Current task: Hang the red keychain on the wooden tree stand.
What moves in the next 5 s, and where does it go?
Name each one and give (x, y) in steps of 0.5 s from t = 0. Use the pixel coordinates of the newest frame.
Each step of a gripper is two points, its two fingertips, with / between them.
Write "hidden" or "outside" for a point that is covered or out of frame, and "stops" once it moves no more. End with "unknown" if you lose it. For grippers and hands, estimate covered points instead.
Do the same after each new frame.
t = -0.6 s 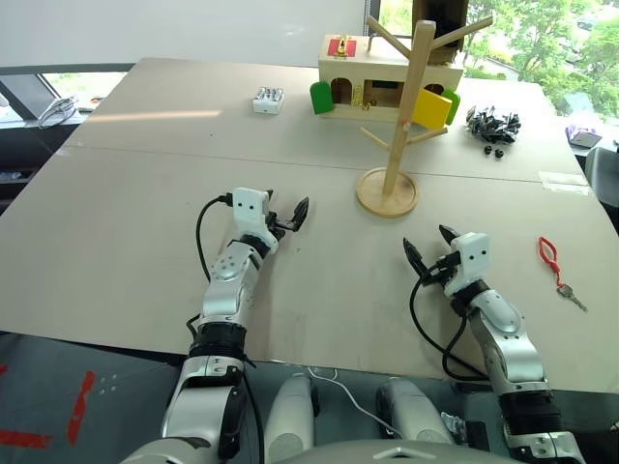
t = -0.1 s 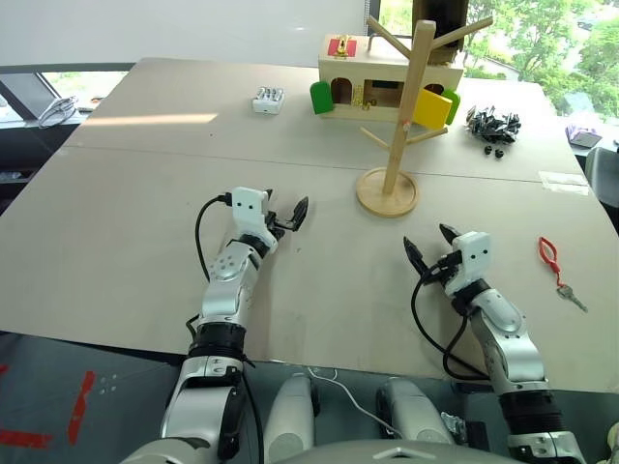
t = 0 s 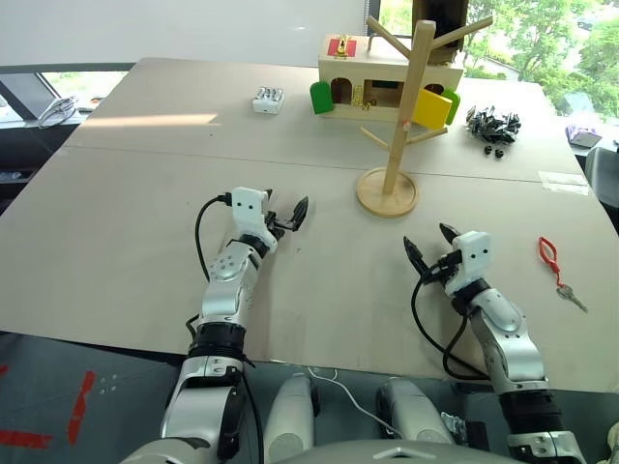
red keychain with key: (559, 274) (559, 274) (559, 274) (559, 274) (559, 274) (552, 252) (522, 208) (436, 146) (421, 148) (418, 151) (414, 153)
left gripper: (271, 189)/(308, 197) (313, 211)/(340, 238) (356, 233)/(372, 278) (382, 246)/(393, 302) (384, 248)/(396, 302) (371, 228)/(386, 277) (345, 183)/(366, 226) (315, 121)/(339, 161) (316, 126)/(340, 165) stops
right gripper: (404, 236)/(440, 223) (453, 235)/(492, 229) (502, 234)/(543, 235) (531, 241)/(574, 246) (530, 254)/(571, 258) (533, 242)/(559, 243) (519, 203)/(526, 200) (435, 139)/(442, 133) (416, 148)/(424, 142) stops

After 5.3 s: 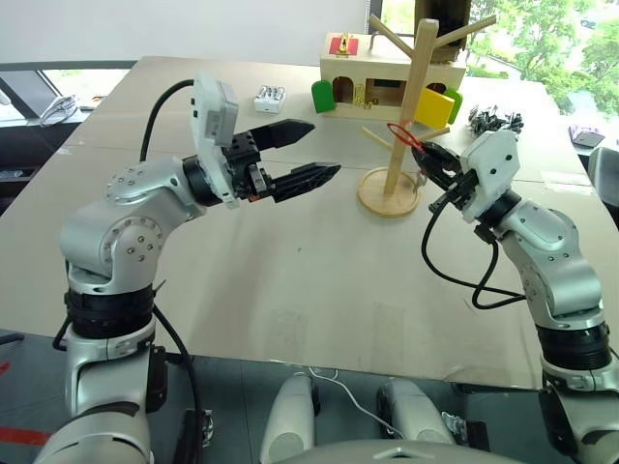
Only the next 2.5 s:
left gripper: (315, 127)/(340, 166) (315, 127)/(341, 166) (315, 126)/(341, 166) (315, 125)/(341, 165) (316, 123)/(343, 164) (302, 128)/(336, 159)
right gripper: (411, 148)/(420, 143) (417, 142)/(425, 136) (419, 141)/(427, 136) (418, 151)/(425, 145) (409, 150)/(433, 133) (460, 171)/(503, 158)

